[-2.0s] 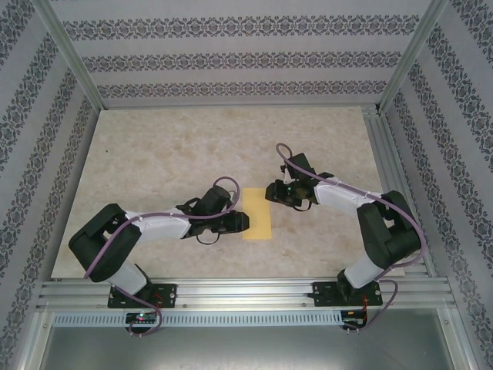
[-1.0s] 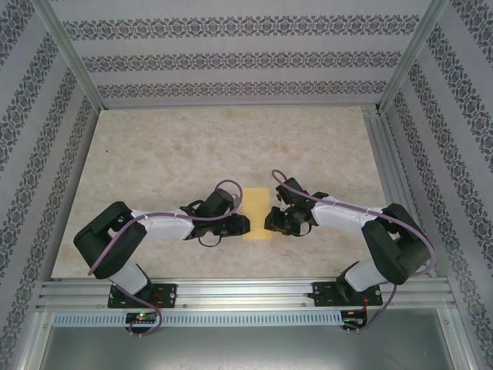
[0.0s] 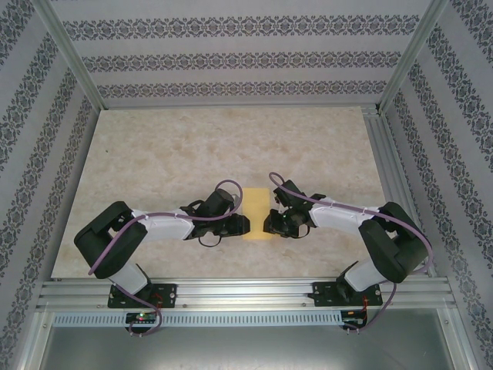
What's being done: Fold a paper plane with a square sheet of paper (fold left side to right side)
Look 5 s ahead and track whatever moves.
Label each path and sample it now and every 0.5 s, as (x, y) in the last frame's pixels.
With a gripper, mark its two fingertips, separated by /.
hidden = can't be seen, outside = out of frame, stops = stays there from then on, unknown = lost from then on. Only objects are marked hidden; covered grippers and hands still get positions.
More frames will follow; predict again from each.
robot's left gripper: (240, 230)/(248, 228) (240, 230)/(248, 229) (240, 229)/(248, 227) (241, 219)/(253, 222) (257, 222)/(273, 235) (256, 228)/(272, 242) (255, 230)/(265, 238) (261, 231)/(262, 232) (253, 231)/(254, 231) (249, 225)/(250, 225) (246, 222)/(246, 223)
robot's right gripper: (265, 232)/(271, 233) (262, 229)/(267, 232) (262, 223)/(268, 227) (261, 216)/(266, 219) (258, 207)/(263, 210) (259, 207)/(263, 211) (259, 209)/(264, 212) (260, 211)/(265, 214) (263, 199)/(272, 205) (274, 225)/(276, 227) (262, 235)/(262, 235)

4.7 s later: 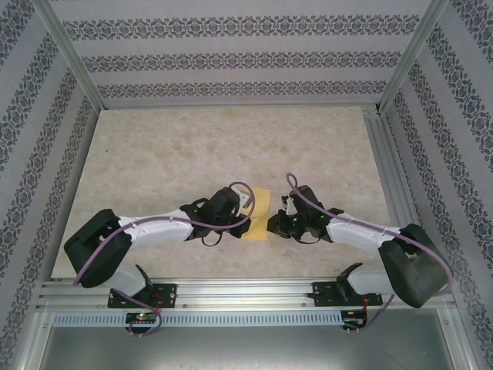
robot's left gripper: (248, 224)/(248, 224) (244, 221)/(245, 221) (241, 221)/(242, 221) (240, 218)/(240, 218) stops

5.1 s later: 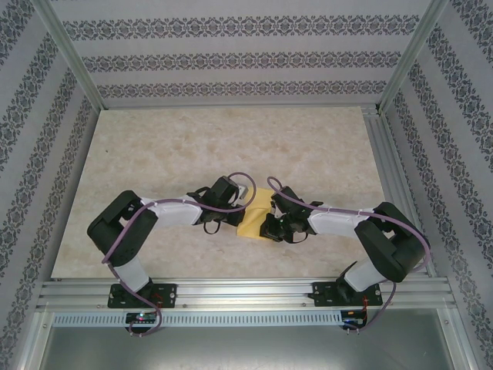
robot's right gripper: (261, 237)/(263, 237) (261, 235)/(265, 237) (273, 230)/(279, 233) (274, 232)/(281, 235) (274, 232)/(281, 235) (274, 233)/(281, 236) (264, 216)/(267, 218) (255, 215)/(256, 216) (254, 213)/(255, 214) stops

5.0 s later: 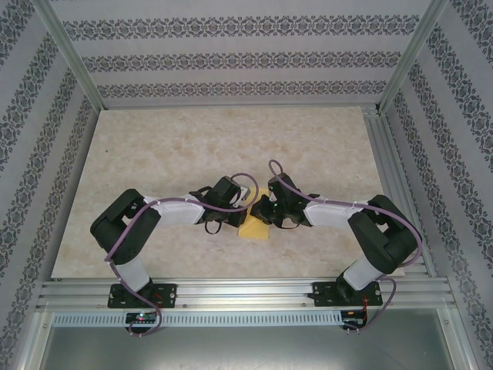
robot's left gripper: (243, 218)/(243, 218) (243, 218)/(244, 218) (243, 218)/(244, 219) (242, 217)/(243, 217) (242, 216)/(243, 217) (241, 218)/(242, 219) (239, 216)/(242, 218) (238, 222)/(241, 223) (246, 230)/(248, 230) stops

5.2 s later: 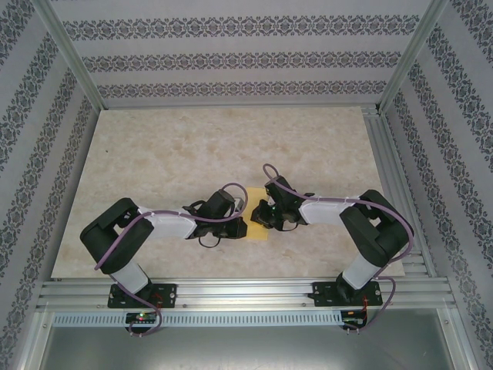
robot's right gripper: (252, 221)/(254, 222) (247, 224)/(247, 224) (248, 226)/(248, 226) (252, 223)/(253, 224) (265, 217)/(265, 217) (274, 207)/(275, 208) (259, 223)/(260, 224) (259, 222)/(261, 223) (260, 222)/(261, 222) (260, 222)/(261, 222) (257, 224)/(258, 225)

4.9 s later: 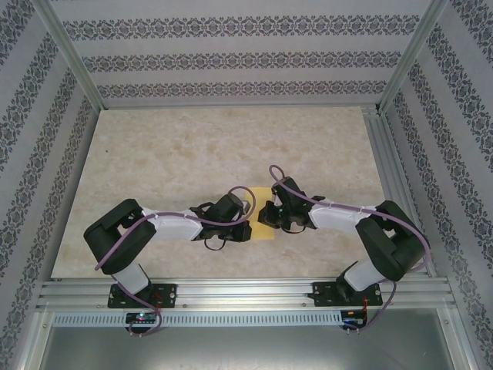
yellow paper sheet: (260, 214) (260, 214) (260, 213) (260, 212) (260, 213) (260, 213) (260, 213) (260, 213) (260, 213) (260, 213) (268, 180)
robot's left gripper: (248, 235)/(249, 235) (248, 235)/(249, 236) (248, 235)/(250, 235) (249, 234)/(250, 234) (245, 233)/(250, 234) (242, 212)/(249, 212) (246, 217)/(253, 217) (249, 214)/(250, 214) (248, 211)/(249, 212) (237, 211)/(246, 211) (216, 196)/(231, 189)
robot's right gripper: (259, 221)/(260, 221) (253, 230)/(254, 231) (257, 227)/(258, 227) (270, 216)/(270, 216) (281, 201)/(286, 204) (266, 216)/(273, 221) (267, 217)/(274, 222) (267, 219)/(274, 225) (261, 212)/(268, 218) (261, 214)/(262, 215) (270, 179)/(270, 179)

